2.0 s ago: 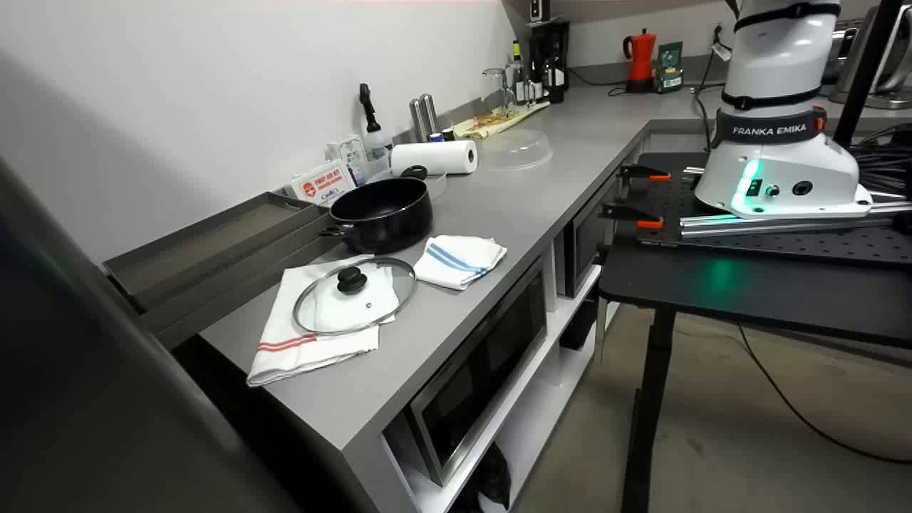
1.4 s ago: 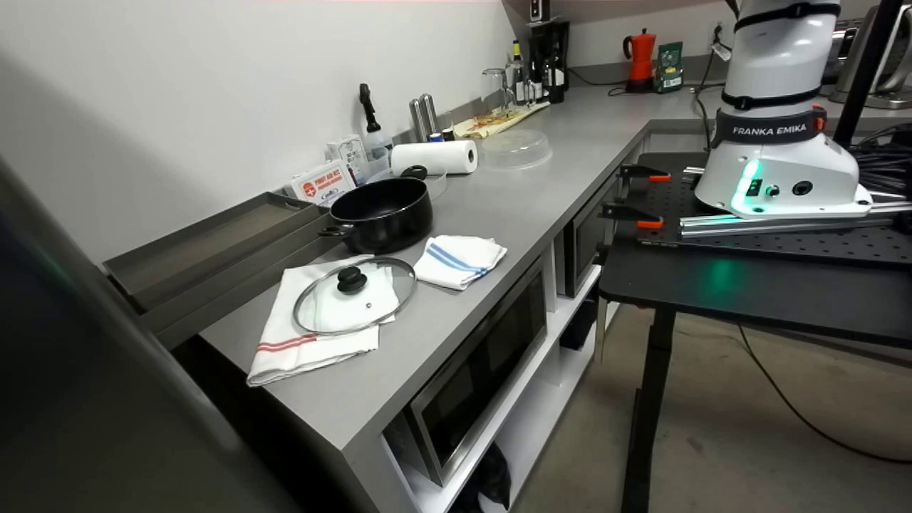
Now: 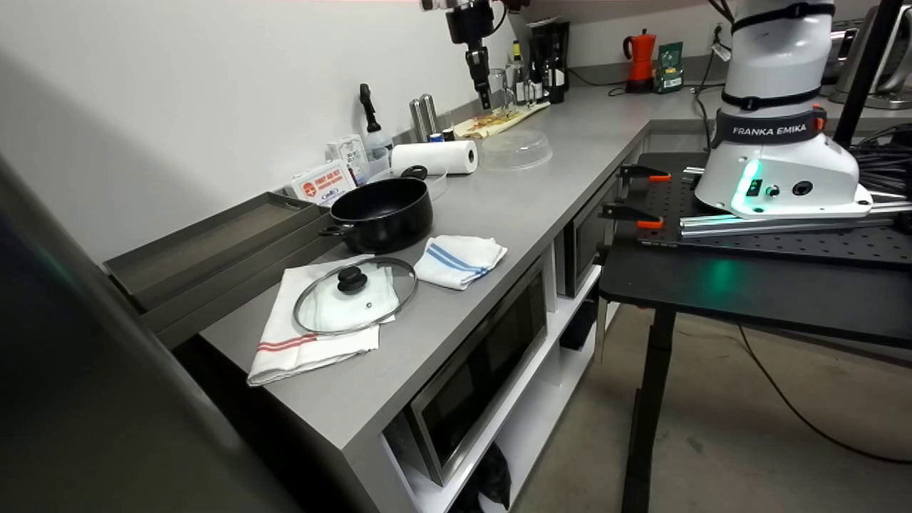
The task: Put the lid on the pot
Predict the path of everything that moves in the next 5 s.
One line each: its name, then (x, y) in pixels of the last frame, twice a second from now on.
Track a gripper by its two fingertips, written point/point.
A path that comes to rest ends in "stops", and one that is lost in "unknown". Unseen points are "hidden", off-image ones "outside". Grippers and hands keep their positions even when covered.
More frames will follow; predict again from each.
gripper: (485, 96)/(486, 110) (457, 127)/(465, 147) (426, 163)/(438, 185) (397, 201)/(409, 224) (370, 226)/(382, 250) (356, 247)/(367, 271) (344, 265)/(353, 288) (334, 268)/(341, 291) (334, 261)/(338, 283) (336, 262)/(340, 283) (342, 266)/(345, 288)

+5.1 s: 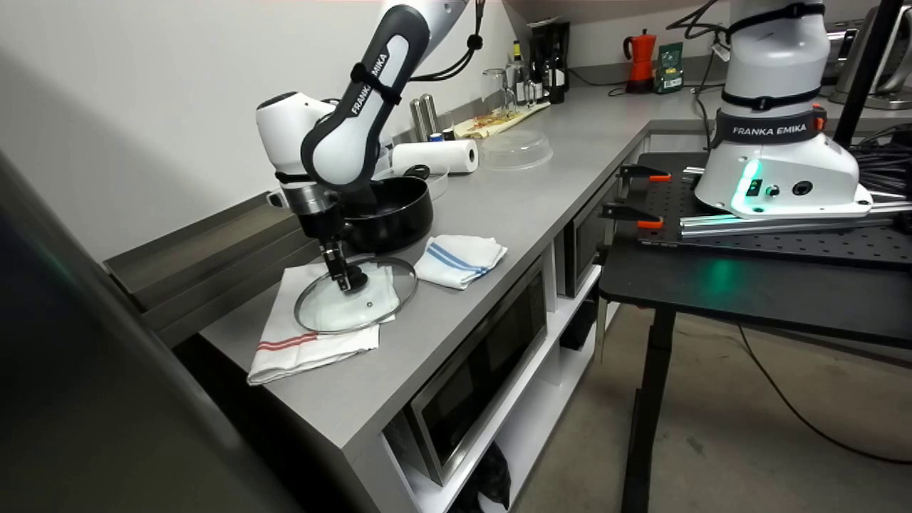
glass lid with black knob: (356, 294) (357, 293) (357, 292) (358, 292) (359, 291) (365, 300) (369, 308) (368, 301) (366, 287) (373, 265) (370, 237)
white towel with red stripes: (314, 322) (314, 321) (315, 321) (315, 320) (316, 319) (323, 328) (329, 338) stops
small white cloth: (355, 301) (355, 300) (356, 299) (357, 299) (358, 298) (363, 306) (367, 314) stops
gripper: (342, 267)/(346, 290) (345, 271)/(348, 289) (349, 263)/(353, 284) (353, 269)/(356, 282) (354, 269)/(356, 282) (361, 276)/(365, 288) (364, 284)/(370, 297) (363, 277)/(369, 290) (360, 262)/(367, 275) (368, 243)/(374, 256) (368, 215)/(372, 228)

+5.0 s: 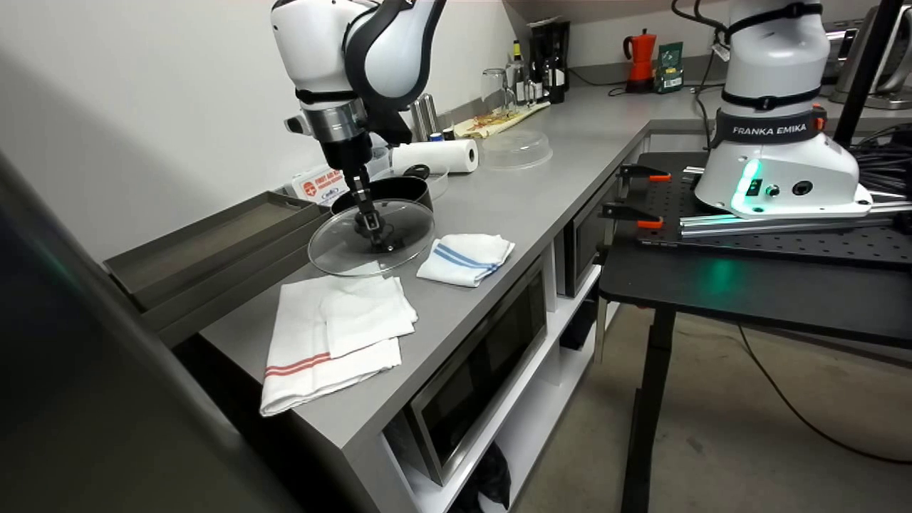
glass lid with black knob: (370, 237) (367, 217) (360, 205) (361, 207) (366, 211) (366, 206) (361, 197) (359, 191) (365, 188) (371, 188) (375, 190)
gripper: (368, 215)/(372, 228) (364, 194)/(366, 206) (356, 181)/(356, 193) (358, 185)/(358, 197) (362, 189)/(362, 201) (365, 186)/(364, 198) (359, 176)/(356, 187) (360, 172)/(354, 182) (366, 169)/(359, 179) (372, 167)/(365, 177) (378, 171)/(370, 180)

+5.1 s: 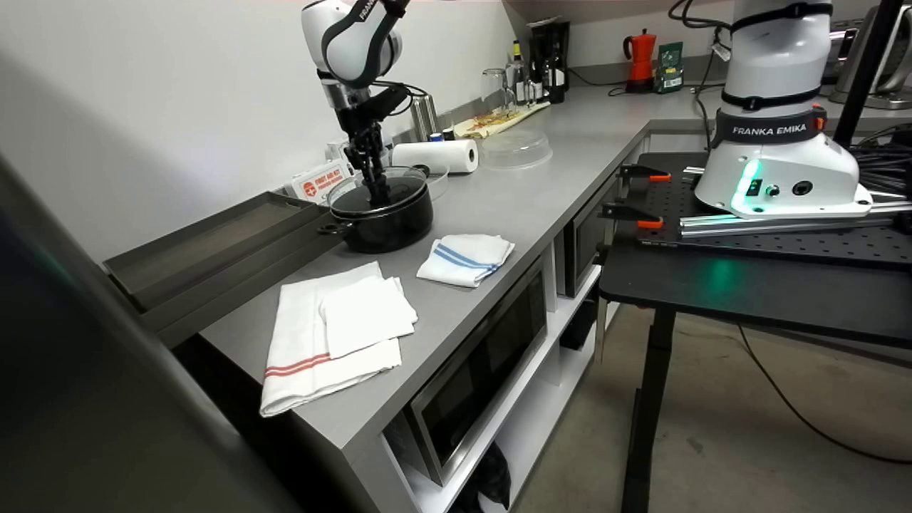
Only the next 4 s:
gripper: (379, 172)/(371, 181) (381, 175)/(373, 184) (381, 176)/(373, 186) (381, 177)/(373, 186) (381, 177)/(373, 186) (382, 172)/(370, 187) (381, 168)/(367, 185) (377, 161)/(362, 178) (379, 144)/(363, 161)

